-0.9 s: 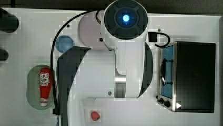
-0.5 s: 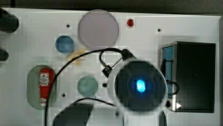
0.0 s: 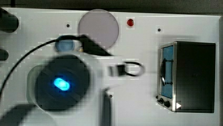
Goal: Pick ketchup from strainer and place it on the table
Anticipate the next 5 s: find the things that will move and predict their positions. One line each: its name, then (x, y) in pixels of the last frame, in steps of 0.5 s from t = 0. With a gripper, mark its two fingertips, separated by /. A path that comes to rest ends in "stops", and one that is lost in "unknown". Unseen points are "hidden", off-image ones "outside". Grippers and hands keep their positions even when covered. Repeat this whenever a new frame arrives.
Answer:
red ketchup bottle: hidden hidden (46, 86) (46, 86) (45, 86) (45, 85) (43, 85) (34, 86) (41, 79) (77, 62) (105, 59)
gripper: (100, 78)/(79, 63) (53, 83)/(32, 77) (31, 87)/(11, 86) (45, 86)/(29, 85) (53, 87)/(38, 87) (48, 84)/(37, 83) (47, 86)/(37, 85) (34, 89)/(22, 86) (44, 82)/(31, 81) (77, 60)/(64, 59) (126, 55)/(112, 52)

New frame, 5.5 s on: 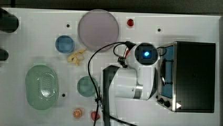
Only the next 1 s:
red ketchup bottle: (129, 63) (117, 68) (114, 71)
gripper: (136, 68)/(125, 64) (122, 69)/(112, 67) (120, 74)/(109, 71)

